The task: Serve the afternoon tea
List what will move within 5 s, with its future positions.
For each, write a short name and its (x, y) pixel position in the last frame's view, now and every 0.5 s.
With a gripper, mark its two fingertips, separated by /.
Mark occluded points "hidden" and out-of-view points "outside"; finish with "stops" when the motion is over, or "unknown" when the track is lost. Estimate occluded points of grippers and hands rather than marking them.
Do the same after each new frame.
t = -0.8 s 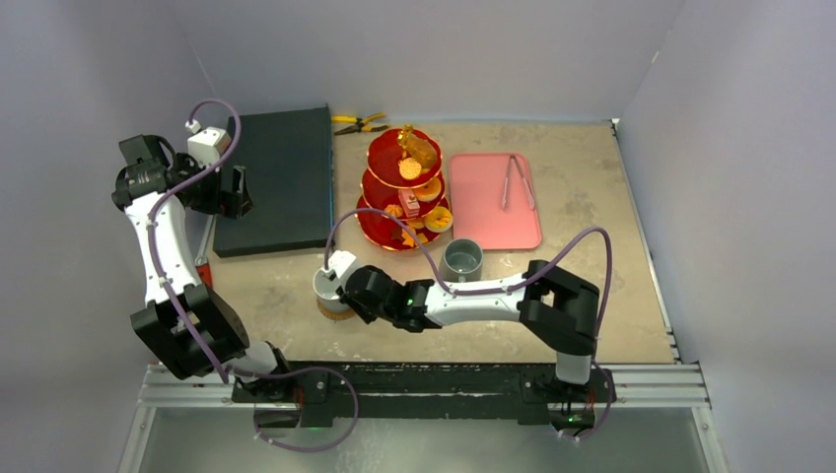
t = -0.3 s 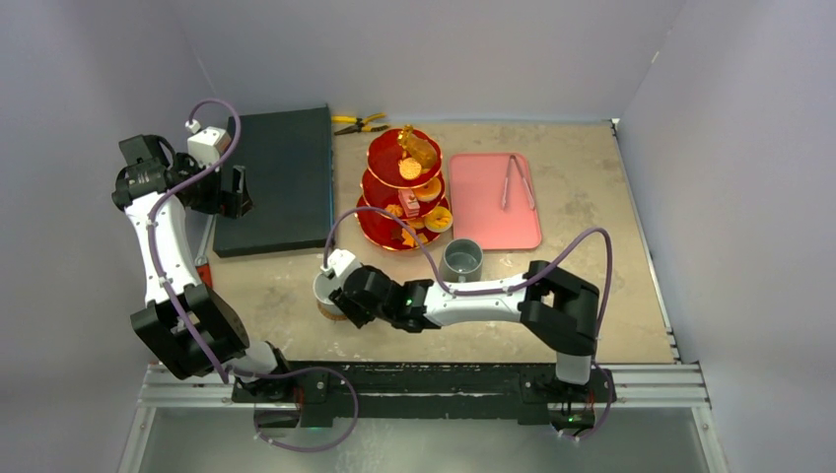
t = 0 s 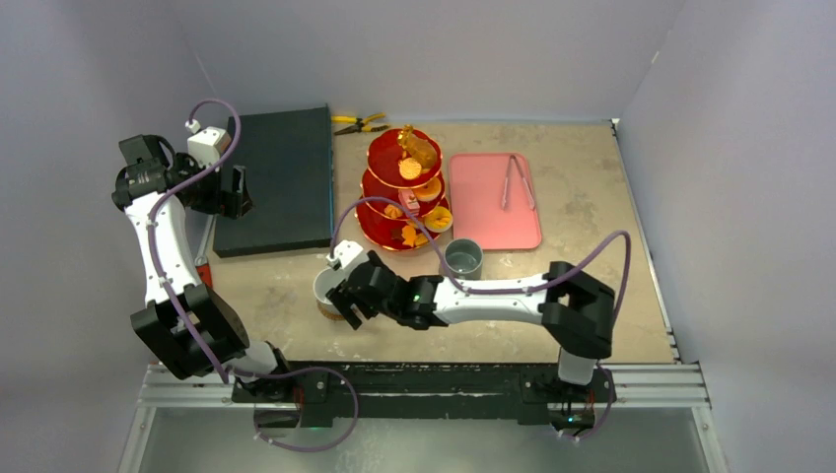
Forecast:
grey mug: (462, 261) (464, 270) (462, 271) (456, 268) (458, 269) (460, 269) (460, 269) (450, 277) (445, 283) (442, 284) (439, 287)
round cork coaster: hidden (434, 303) (432, 305) (430, 307) (429, 309) (429, 310) (428, 310) (421, 317) (417, 322) (416, 323) (412, 328)
robot's right gripper: (345, 306)/(370, 280) (438, 271)/(470, 266) (453, 281)/(483, 279) (448, 263)/(476, 260) (470, 258)/(501, 257) (492, 234)/(512, 235) (486, 244)/(501, 244) (477, 264)/(493, 265) (468, 272)/(489, 274) (455, 286)/(477, 284) (439, 307)/(459, 301)

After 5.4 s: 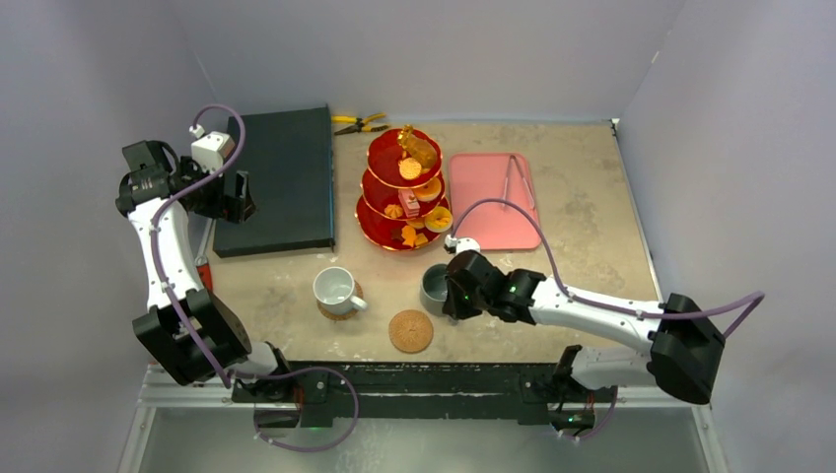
grey mug: (440, 287) (426, 287) (408, 323) (404, 327) (414, 299) (416, 290) stops
round cork coaster: (410, 331) (410, 331) (408, 332) (405, 333) (414, 305) (418, 292) stops
robot's left gripper: (220, 197)/(257, 208) (221, 197)/(257, 208) (221, 197)/(257, 208) (221, 197)/(257, 208) (220, 196)/(256, 208) (232, 204)/(266, 213) (274, 218)/(305, 225) (275, 231)/(308, 234) (276, 229)/(311, 232) (276, 223)/(311, 224) (288, 216)/(324, 220)
robot's right gripper: (449, 307)/(450, 307) (436, 310)/(440, 308) (422, 342)/(426, 339) (417, 346)/(421, 344) (420, 324)/(424, 322) (421, 310)/(431, 305) (433, 241)/(470, 237) (535, 205)/(569, 226) (572, 218)/(602, 244) (559, 199)/(593, 218) (544, 211)/(581, 220)

